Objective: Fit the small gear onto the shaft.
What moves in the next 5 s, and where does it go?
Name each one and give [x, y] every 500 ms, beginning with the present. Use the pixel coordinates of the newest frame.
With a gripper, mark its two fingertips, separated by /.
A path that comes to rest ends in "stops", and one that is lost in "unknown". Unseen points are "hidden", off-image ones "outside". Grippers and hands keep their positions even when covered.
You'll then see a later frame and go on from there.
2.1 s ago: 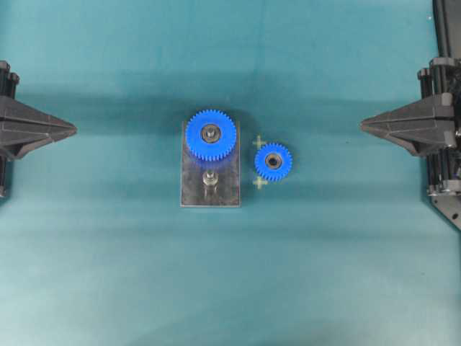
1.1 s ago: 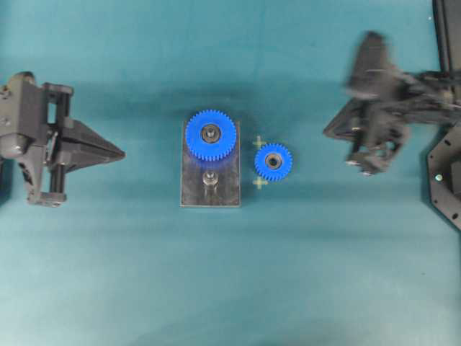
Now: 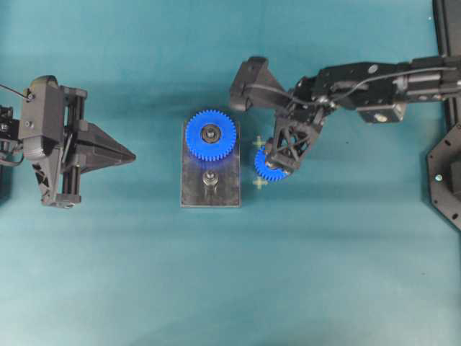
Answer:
small blue gear: [273, 161] [263, 160] [252, 158] [238, 162] [221, 171] [207, 178] stops
robot's right gripper: [271, 161]/[285, 129] [272, 163]/[280, 143] [263, 153]/[269, 139] [219, 163]/[223, 146] [205, 175]/[208, 159] [207, 174]/[210, 158] [210, 170]/[212, 154] [211, 169]/[214, 153] [209, 169]/[213, 152] [210, 171]/[215, 145] [214, 163]/[216, 153]

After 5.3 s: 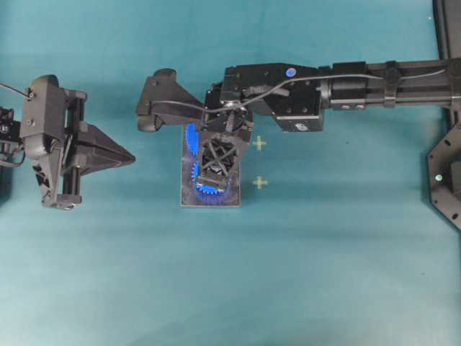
robot's right gripper: [217, 164]/[219, 154] [215, 161]/[217, 152] [213, 166]/[215, 156] [218, 174]/[222, 162] [218, 187]/[226, 161] [212, 156]/[213, 151] [211, 157]/[211, 157] [240, 188]/[240, 188] [203, 149]/[203, 149] [223, 161]/[223, 161] [211, 152]/[211, 151]

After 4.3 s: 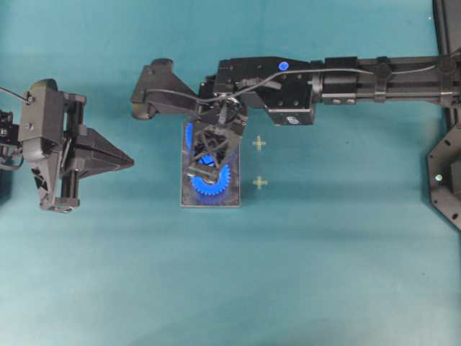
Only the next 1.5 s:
robot's right gripper: [211, 155]/[211, 154] [230, 176]/[230, 176] [207, 161]/[207, 160] [234, 187]/[234, 186]

